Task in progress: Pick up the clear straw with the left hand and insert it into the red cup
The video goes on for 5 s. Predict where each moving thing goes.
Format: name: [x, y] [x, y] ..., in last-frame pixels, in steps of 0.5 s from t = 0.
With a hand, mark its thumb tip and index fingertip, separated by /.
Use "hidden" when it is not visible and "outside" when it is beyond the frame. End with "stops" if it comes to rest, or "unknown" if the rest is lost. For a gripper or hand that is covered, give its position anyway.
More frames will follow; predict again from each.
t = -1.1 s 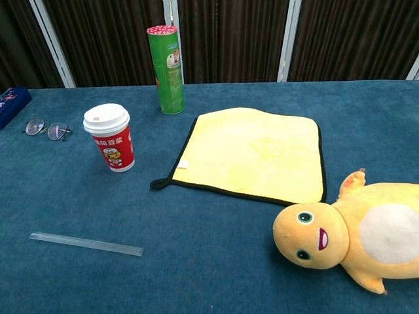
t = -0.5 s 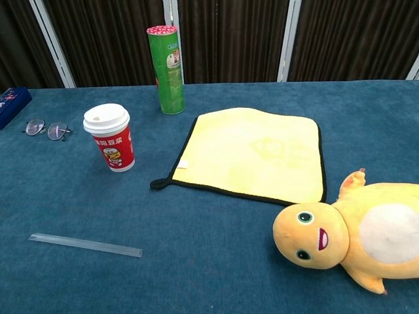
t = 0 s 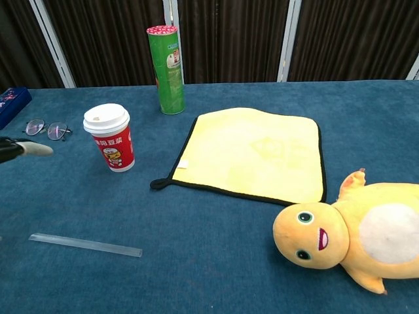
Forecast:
clear plastic straw: [85, 245] [85, 245] [85, 245] [85, 245] [84, 242] [90, 204] [114, 126] [107, 57] [85, 31] [87, 47] [96, 58]
left robot hand: [1, 239]/[52, 152] [57, 242]/[82, 204] [87, 246]/[94, 231] [92, 250]/[97, 239] [94, 251]/[98, 242] [102, 212]/[105, 204] [122, 130]/[123, 121] [112, 54]/[111, 44] [89, 24]/[87, 14] [92, 43]/[89, 34] [100, 56]/[98, 48]

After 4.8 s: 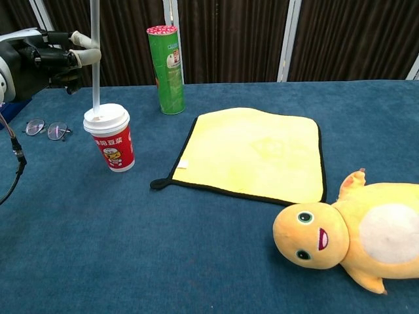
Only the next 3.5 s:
clear plastic straw: [96, 57] [96, 59] [97, 65] [99, 81] [101, 111] [102, 128] stops
left robot hand: [100, 56]/[98, 47] [101, 57]/[98, 49] [101, 63]/[99, 55] [100, 72]/[99, 64] [90, 69]/[89, 58] [82, 66]/[81, 52] [79, 65]/[78, 46] outside

